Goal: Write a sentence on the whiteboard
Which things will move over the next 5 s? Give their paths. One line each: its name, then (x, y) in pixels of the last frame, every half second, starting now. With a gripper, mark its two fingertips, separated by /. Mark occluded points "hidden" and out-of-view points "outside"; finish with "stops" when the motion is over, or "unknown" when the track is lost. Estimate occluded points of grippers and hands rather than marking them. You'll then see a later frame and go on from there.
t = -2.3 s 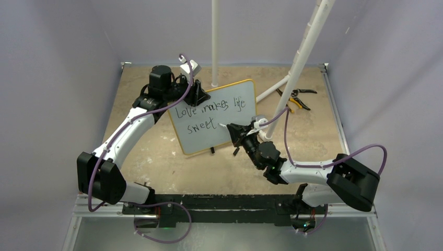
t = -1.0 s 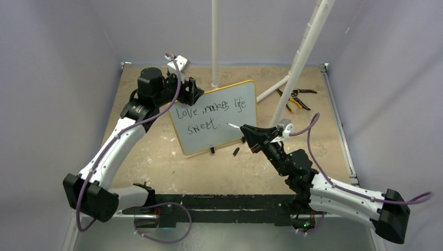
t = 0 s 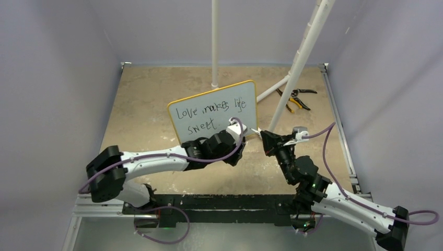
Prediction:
white marker pen: (265, 135) (268, 137) (268, 137) (267, 138) (265, 140) (264, 141) (251, 145) (248, 145) (246, 150) stops
robot's left gripper: (233, 149)/(241, 155) (233, 152)/(240, 157) (233, 152)/(238, 156) (234, 152)/(238, 155) (237, 152)/(238, 153) (228, 158)/(229, 158) (224, 155)/(225, 156) (218, 158)/(219, 159) stops
robot's right gripper: (262, 131)/(263, 131) (266, 132)/(267, 132) (266, 133)/(267, 133) (265, 135)/(266, 135) (267, 134)/(268, 134) (263, 137)/(264, 137) (248, 140)/(249, 140) (246, 141)/(247, 140) (244, 146)/(245, 146) stops

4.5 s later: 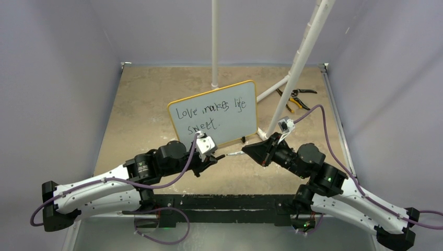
white marker pen: (244, 152) (245, 152) (245, 152) (245, 152) (243, 152) (241, 152) (238, 153) (235, 154) (233, 155) (230, 160) (230, 162)
black marker cap: (220, 157) (220, 158) (220, 158) (220, 158) (220, 158) (219, 158) (219, 159) (218, 159) (218, 160) (217, 165) (217, 168)
robot's left gripper: (216, 159)/(217, 160) (217, 160)/(217, 161) (216, 159)/(217, 161) (216, 160)/(217, 161) (216, 160)/(217, 161) (216, 160)/(217, 161) (215, 161)/(216, 162) (215, 161)/(215, 162) (216, 161)/(217, 162) (213, 165)/(214, 167) (212, 159)/(218, 173)
robot's right gripper: (243, 147)/(244, 147) (241, 148)/(242, 148) (241, 149)/(242, 148) (243, 147)/(244, 146) (241, 148)/(242, 148) (240, 149)/(241, 148) (238, 148)/(238, 148) (236, 148)/(236, 148) (231, 149)/(232, 149) (229, 156)/(229, 155) (228, 160)/(229, 160)

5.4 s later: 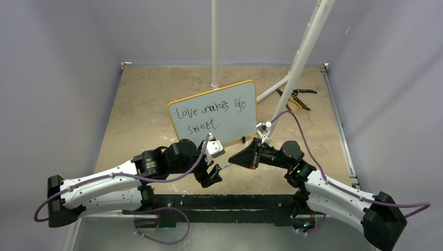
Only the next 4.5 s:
white marker pen: (230, 164) (229, 163) (227, 163) (223, 165) (220, 168) (218, 172) (221, 171) (234, 165) (242, 162) (242, 162)
black marker cap: (217, 170) (216, 170) (215, 169) hidden hidden hidden hidden (221, 170) (229, 165) (228, 165)
robot's left gripper: (215, 163)/(222, 179) (218, 170)/(221, 175) (218, 172)/(219, 175) (214, 175)/(215, 178) (211, 178)/(212, 181) (209, 183)/(210, 185) (211, 170)/(213, 176) (207, 133)/(218, 143) (206, 97)/(221, 105) (158, 85)/(176, 85)
robot's right gripper: (229, 159)/(229, 159) (229, 158)/(229, 157) (226, 158)/(226, 157) (221, 162)/(221, 162) (217, 165)/(218, 165) (215, 170)/(215, 169) (217, 166)/(217, 165) (235, 158)/(236, 158) (237, 146)/(252, 145) (248, 125)/(267, 121)

